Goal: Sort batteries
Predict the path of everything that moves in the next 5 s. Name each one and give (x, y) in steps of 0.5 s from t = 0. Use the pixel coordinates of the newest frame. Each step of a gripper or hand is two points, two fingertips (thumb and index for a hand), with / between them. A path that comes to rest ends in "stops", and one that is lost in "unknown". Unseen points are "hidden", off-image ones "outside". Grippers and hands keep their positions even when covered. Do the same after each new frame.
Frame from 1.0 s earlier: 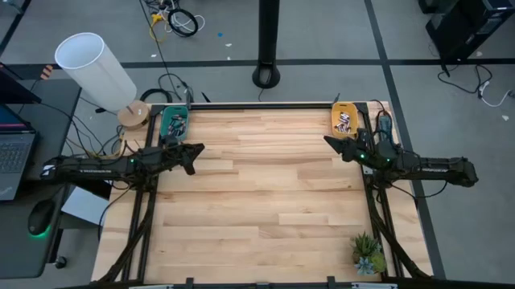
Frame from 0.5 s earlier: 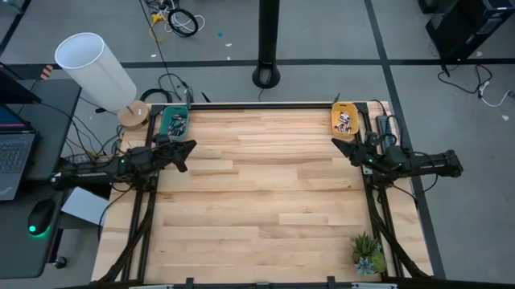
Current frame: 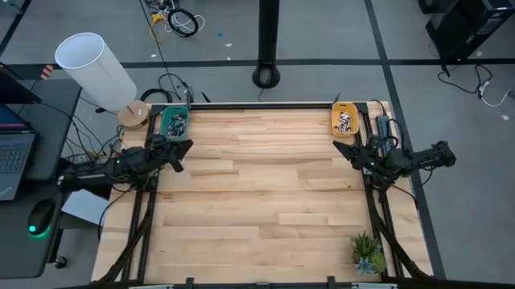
robot's right gripper: (333, 142)/(333, 142) (331, 142)/(331, 142) (323, 155)/(323, 155) (330, 162)/(330, 161) (332, 183)/(331, 182) (325, 181)/(325, 180) stops

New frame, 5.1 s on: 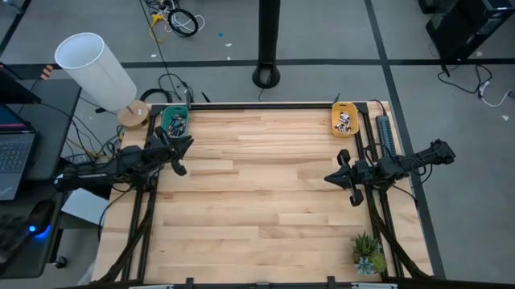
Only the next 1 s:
black-gloved hand: (5, 220)/(19, 216) (26, 214)/(41, 201) (26, 215)/(41, 203)

